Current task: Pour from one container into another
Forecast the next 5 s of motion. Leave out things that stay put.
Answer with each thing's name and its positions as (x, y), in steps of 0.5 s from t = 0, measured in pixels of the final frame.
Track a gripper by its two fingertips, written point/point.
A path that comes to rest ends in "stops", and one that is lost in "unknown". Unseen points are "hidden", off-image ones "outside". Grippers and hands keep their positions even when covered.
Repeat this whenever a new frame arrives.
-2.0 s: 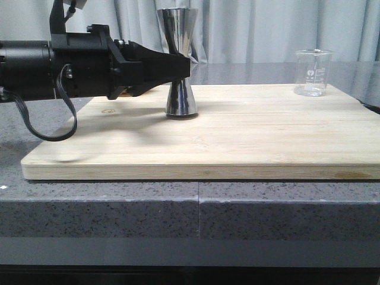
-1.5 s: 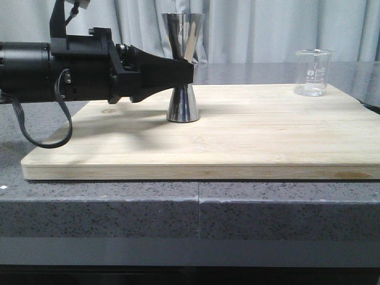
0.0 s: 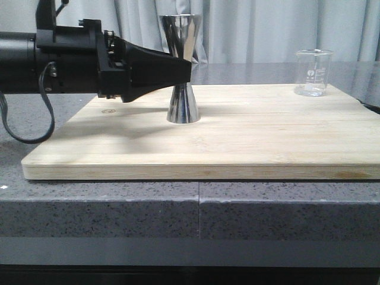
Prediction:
robot's left gripper: (178, 65)/(187, 71) (160, 71)/(167, 75) (79, 7)/(86, 4) outside stops

